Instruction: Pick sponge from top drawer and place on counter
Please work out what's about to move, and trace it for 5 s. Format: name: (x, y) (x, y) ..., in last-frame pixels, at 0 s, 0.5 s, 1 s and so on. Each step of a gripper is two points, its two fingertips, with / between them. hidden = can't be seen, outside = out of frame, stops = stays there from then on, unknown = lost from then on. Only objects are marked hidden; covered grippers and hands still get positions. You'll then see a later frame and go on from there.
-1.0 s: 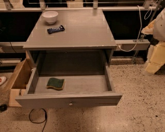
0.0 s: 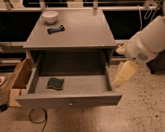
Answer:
green and yellow sponge: (56, 84) (56, 84) (56, 84) (56, 84) (56, 84) (56, 84) (56, 84) (56, 84) (56, 84) (57, 82) (56, 79)
robot gripper with yellow fingers: (114, 85)/(117, 51) (102, 86)/(108, 54) (90, 86)/(99, 57) (80, 87)/(90, 61) (66, 85)/(77, 66) (58, 83)/(67, 67) (54, 86)/(62, 71) (52, 90)/(59, 75) (52, 90)/(58, 78) (55, 87)/(59, 79) (56, 84)/(59, 77)

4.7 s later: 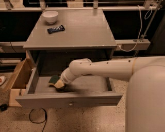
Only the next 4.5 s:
green and yellow sponge: (57, 82) (56, 78) (64, 69) (76, 57) (88, 46) (89, 35) (85, 34) (83, 33) (83, 33) (83, 35)
robot gripper with yellow fingers: (55, 86)/(59, 80) (56, 83)/(59, 76) (64, 74)/(67, 67) (76, 62)/(78, 56) (87, 51)/(90, 44) (88, 40)/(90, 34) (84, 37)/(86, 32) (81, 37)/(83, 31) (81, 37)/(84, 32) (80, 38)/(85, 30)

